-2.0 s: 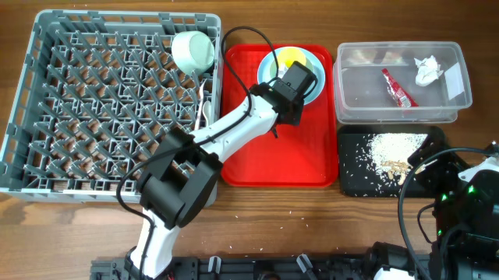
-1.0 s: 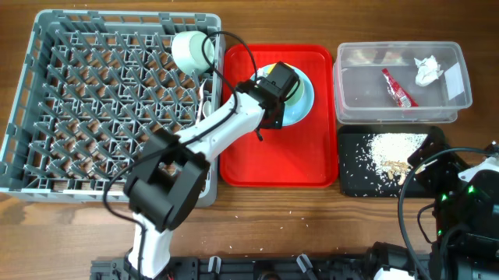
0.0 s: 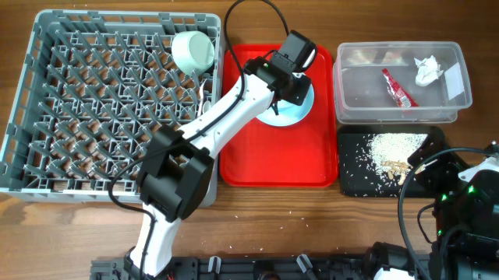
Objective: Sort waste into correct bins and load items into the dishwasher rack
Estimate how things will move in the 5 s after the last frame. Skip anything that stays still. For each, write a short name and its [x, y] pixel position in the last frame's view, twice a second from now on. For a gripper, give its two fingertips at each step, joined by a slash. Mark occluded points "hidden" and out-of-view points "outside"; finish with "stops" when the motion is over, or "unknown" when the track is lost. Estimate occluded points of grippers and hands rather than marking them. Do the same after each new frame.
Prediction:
yellow cup: hidden hidden [272, 75] [266, 74] [270, 76] hidden hidden [207, 83] [190, 85] [186, 81] [179, 85]
light blue bowl: [282, 86] [280, 84] [273, 82] [271, 82] [272, 82] [272, 82] [267, 79] stops
left gripper: [279, 79]/[290, 84] [277, 77]/[286, 81] [260, 73]/[269, 77] [253, 69]/[262, 72] [265, 72]/[275, 75] [267, 76]/[276, 80] [260, 71]/[270, 75] [208, 72]/[208, 78] [184, 74]/[184, 78] [180, 72]/[180, 77] [179, 81]/[178, 86]

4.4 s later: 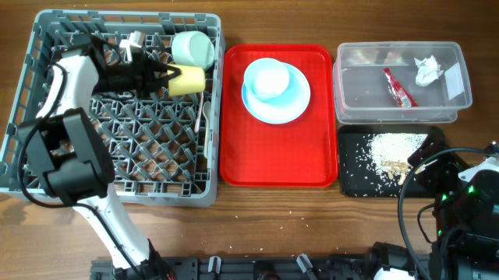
yellow cup: [187, 80] [180, 84] [174, 89] [172, 92] [170, 94] hidden [164, 89] [165, 91] [166, 93] stops
left gripper: [180, 70]/[180, 75] [179, 79]/[179, 84] [178, 89]/[177, 93] [165, 74]/[158, 93] [186, 86]/[177, 100] [203, 87]/[195, 99] [211, 83]/[205, 94] [216, 87]/[211, 98] [221, 94]/[215, 106] [249, 90]/[252, 97] [274, 86]/[284, 91]

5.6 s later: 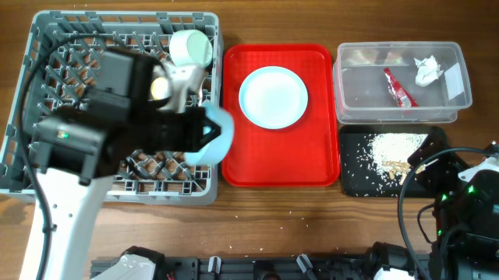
light blue bowl: [211, 135] [179, 152] [167, 156] [155, 160] [153, 160] hidden [154, 161] stops
light blue plate: [273, 97] [273, 97] [273, 97] [273, 97] [271, 96] [249, 84] [177, 113] [175, 105] [179, 110] stops
left gripper: [219, 127]/[218, 134] [172, 131]/[170, 136] [223, 117]/[226, 124] [274, 102]/[283, 111] [286, 108]/[293, 114] [252, 93]/[256, 102] [182, 94]/[181, 98] [162, 72]/[167, 78] [125, 40]/[147, 57] [125, 46]/[131, 83] [126, 47]/[128, 89]
right gripper: [411, 160]/[437, 131] [411, 160]/[437, 131] [411, 160]/[437, 131] [411, 160]/[437, 131] [411, 160]/[437, 131] [411, 160]/[437, 131] [411, 160]/[437, 131] [411, 160]/[437, 131] [411, 160]/[437, 131] [411, 160]/[437, 131] [414, 140]/[462, 133]

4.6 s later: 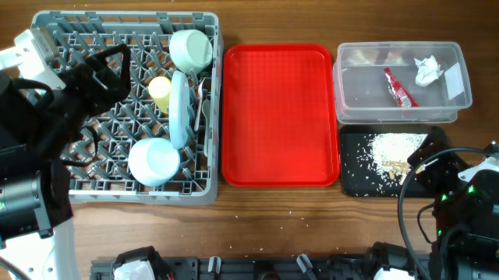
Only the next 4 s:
left gripper: [126, 47]/[128, 89] [126, 47]/[128, 89] [126, 47]/[128, 89] [126, 47]/[128, 89] [127, 91]/[149, 115] [128, 138]/[168, 143] [124, 147]/[167, 146] [124, 147]/[173, 149] [124, 147]/[173, 149]
right gripper: [411, 160]/[437, 131] [415, 135]/[468, 134] [344, 148]/[391, 138] stops

